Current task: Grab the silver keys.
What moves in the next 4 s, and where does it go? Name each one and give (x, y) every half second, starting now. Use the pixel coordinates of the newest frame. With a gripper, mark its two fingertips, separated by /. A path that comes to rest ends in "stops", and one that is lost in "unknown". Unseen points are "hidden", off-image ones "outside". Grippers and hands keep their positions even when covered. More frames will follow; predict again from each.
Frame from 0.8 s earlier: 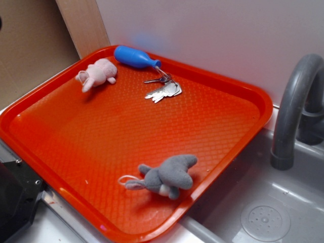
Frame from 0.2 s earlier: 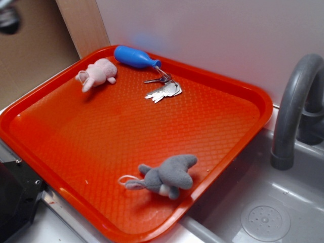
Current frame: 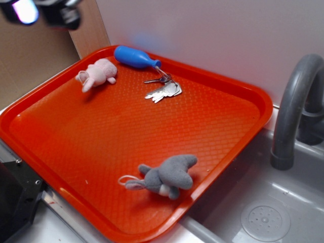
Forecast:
silver keys: (165, 88) (165, 88) (165, 88) (165, 88) (165, 88) (165, 87) (162, 87) (150, 77) (99, 31)
robot's right gripper: (37, 23)/(70, 26) (103, 25)/(141, 27) (107, 28)/(145, 11) (122, 46)/(155, 23) (138, 73)/(170, 55) (144, 88)/(174, 72) (159, 85)/(173, 78) (154, 64)/(164, 61) outside

